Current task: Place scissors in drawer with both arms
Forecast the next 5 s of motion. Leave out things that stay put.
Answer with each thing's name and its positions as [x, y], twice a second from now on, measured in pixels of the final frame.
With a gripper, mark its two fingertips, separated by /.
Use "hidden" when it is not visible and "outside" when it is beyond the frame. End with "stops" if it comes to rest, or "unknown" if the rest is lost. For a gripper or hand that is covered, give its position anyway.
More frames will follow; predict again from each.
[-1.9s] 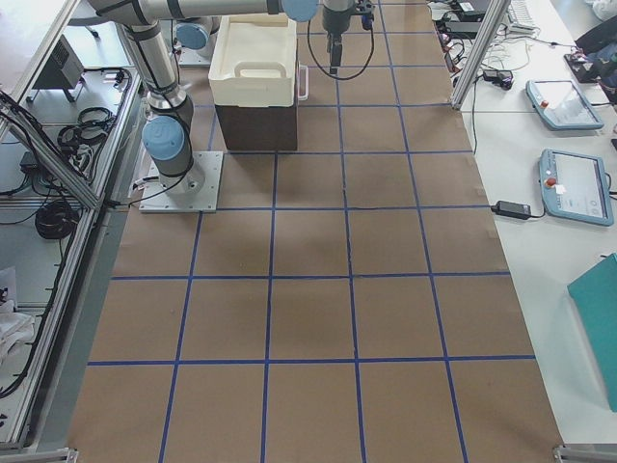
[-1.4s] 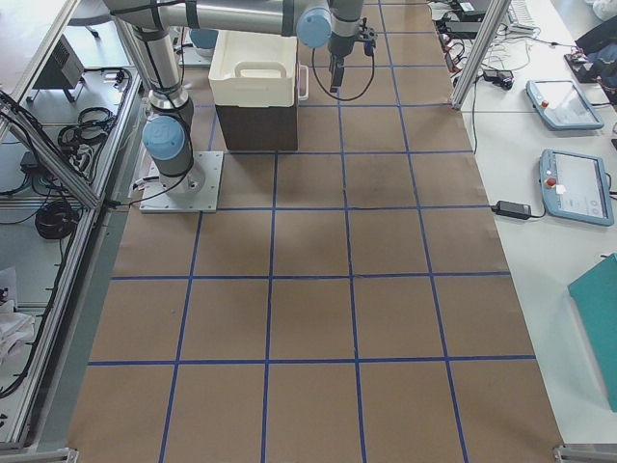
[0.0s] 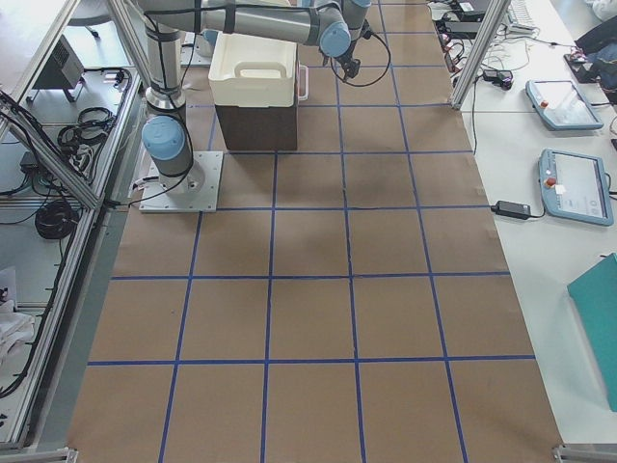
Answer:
right gripper: [345, 80]/[336, 71] [340, 77]/[326, 65] [336, 74]/[316, 59] [338, 76]/[317, 63] [340, 78]/[317, 66] [339, 81]/[315, 69] [331, 86]/[309, 75] [327, 89]/[306, 78] [326, 90]/[304, 80] [324, 92]/[303, 82] [322, 94]/[303, 85]

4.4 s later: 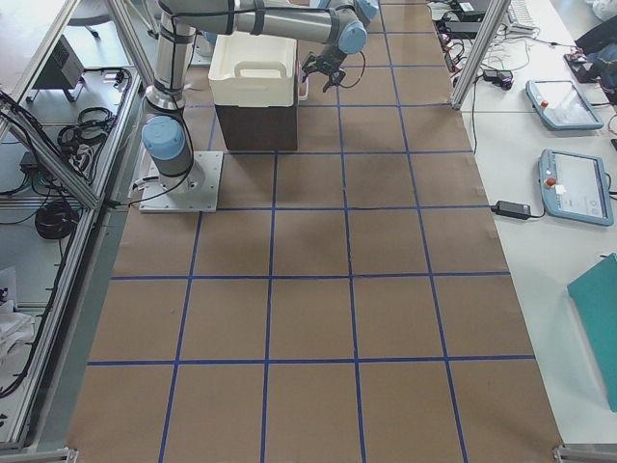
wooden drawer with white handle: [274, 89] [274, 89] [276, 89] [280, 89] [291, 89] [302, 89] [312, 89] [318, 89] [325, 90] stops
right gripper: [324, 92]/[303, 82] [322, 94]/[303, 85] [320, 94]/[306, 87] [319, 93]/[310, 88] [330, 93]/[321, 89] [341, 94]/[332, 90] [352, 94]/[342, 90] [361, 92]/[348, 89] [370, 90]/[355, 88] [368, 87]/[352, 80] [366, 84]/[349, 72]

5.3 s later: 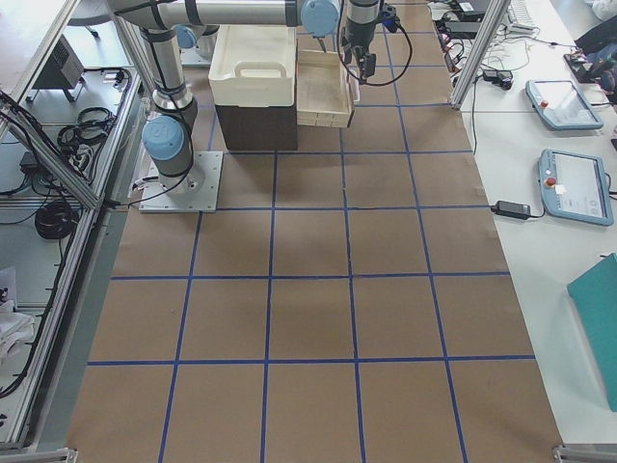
orange-handled scissors: [319, 33] [320, 51] [320, 62] [320, 69] [320, 74] [319, 79] stops
right gripper: [364, 82]/[347, 68] [353, 83]/[347, 73] [349, 83]/[347, 75] stops
left gripper: [315, 35]/[323, 35] [316, 54]/[324, 54] [316, 65]/[325, 65] [316, 71]/[325, 71] [315, 75]/[325, 75] [313, 78]/[326, 78] [310, 74]/[328, 74] outside outside outside outside

